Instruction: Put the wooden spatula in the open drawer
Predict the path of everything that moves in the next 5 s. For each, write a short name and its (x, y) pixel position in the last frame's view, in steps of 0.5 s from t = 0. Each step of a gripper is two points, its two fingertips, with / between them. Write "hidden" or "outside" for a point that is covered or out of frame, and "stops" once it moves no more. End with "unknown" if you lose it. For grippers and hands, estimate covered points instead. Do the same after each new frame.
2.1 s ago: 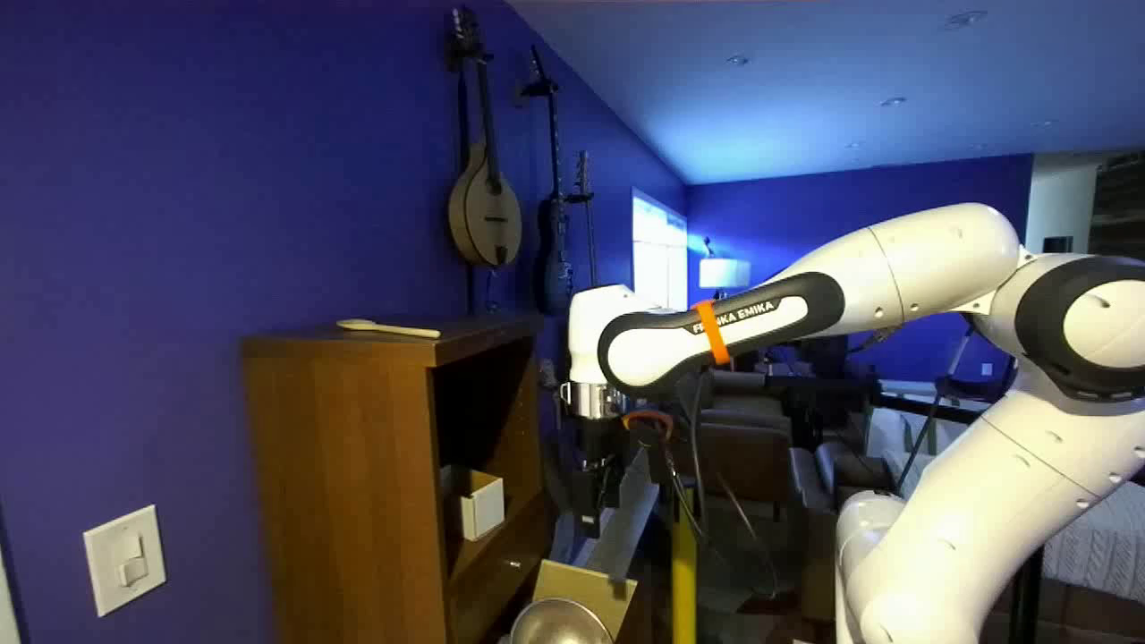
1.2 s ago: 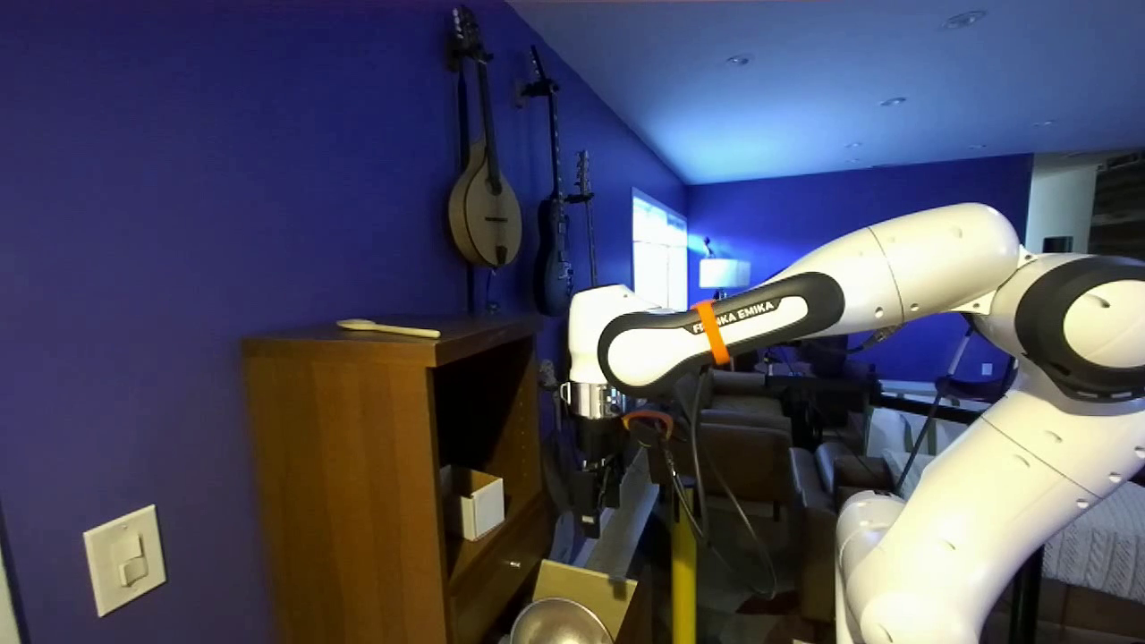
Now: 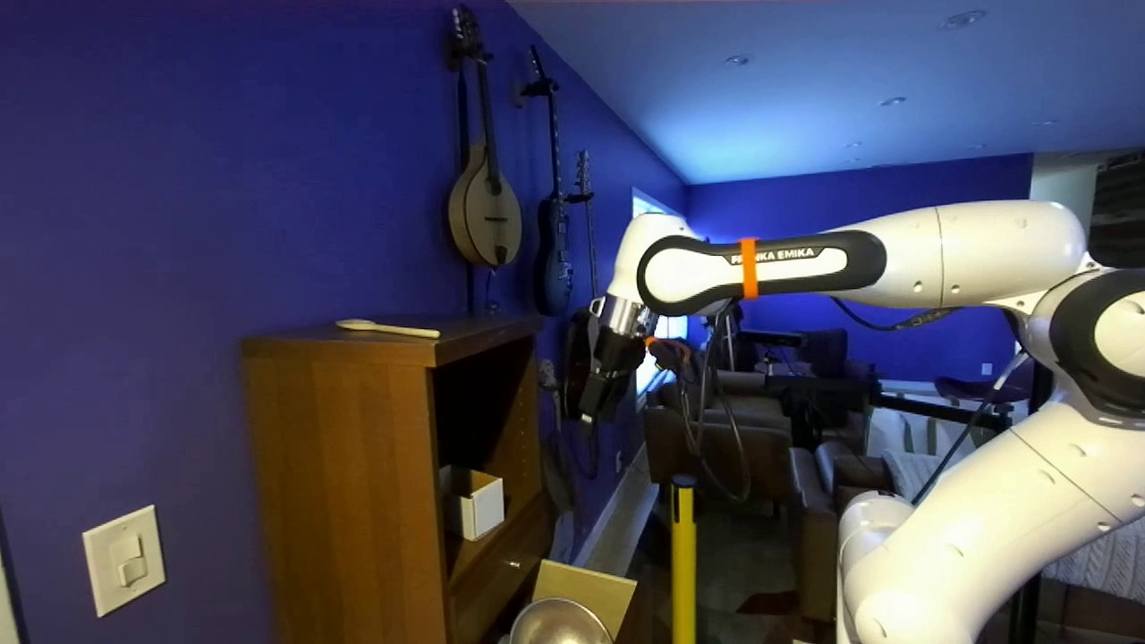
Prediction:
wooden spatula: (385, 327) (385, 327) (385, 327) (385, 327) (385, 327) (385, 327) (385, 327) (380, 328) (358, 320) (341, 291) (338, 304)
gripper: (607, 420)/(587, 432) (581, 336)/(565, 347) (533, 266)/(512, 274) (509, 271)/(485, 279) (469, 282)/(436, 286) (451, 306)/(415, 312) (443, 321)/(417, 326) (437, 330)/(417, 334) (435, 330)/(429, 331) (424, 288)/(420, 289) (429, 294)/(427, 296)

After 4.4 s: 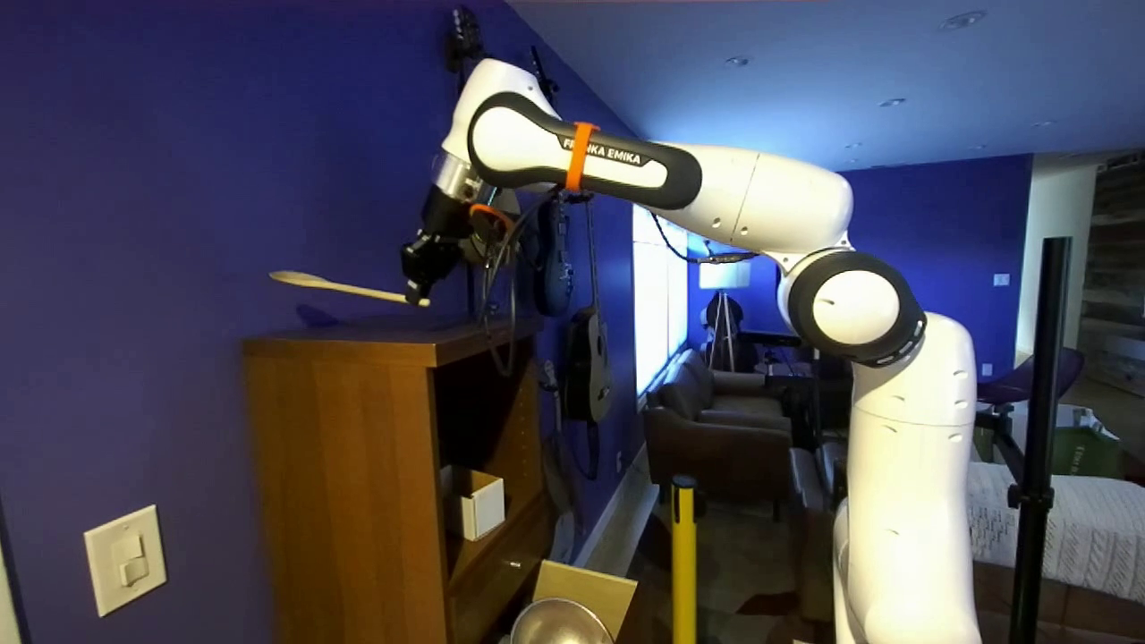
wooden spatula: (342, 288) (338, 301) (335, 315) (361, 356) (446, 452) (538, 523) (608, 538) (634, 547) (676, 546) (673, 528) (653, 523)
gripper: (423, 296)/(418, 297) (429, 288)/(427, 290) (447, 307)/(448, 310) (490, 346)/(493, 349) (552, 413)/(556, 415) (626, 438)/(629, 439) (681, 440)/(684, 442) (695, 454)/(697, 456) (729, 469)/(727, 472) (711, 471)/(708, 474) (697, 473)/(693, 476)

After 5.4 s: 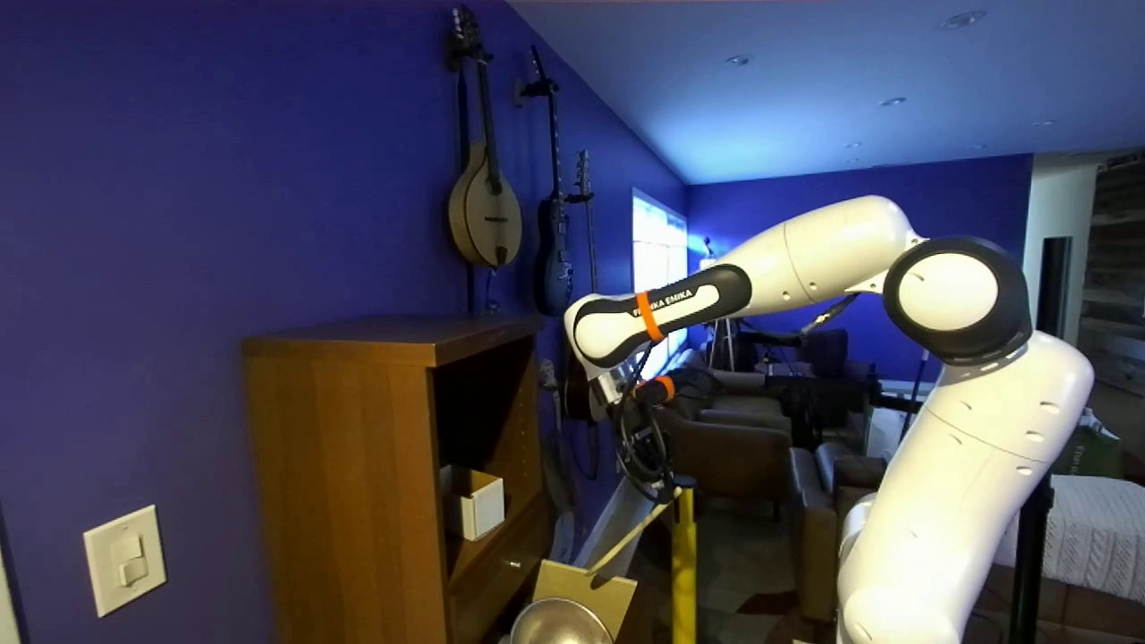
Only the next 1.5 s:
wooden spatula: (630, 540) (625, 559) (635, 576) (635, 576)
gripper: (675, 494)/(672, 497) (668, 517)/(664, 520) (672, 529)/(663, 539) (676, 495)/(655, 514)

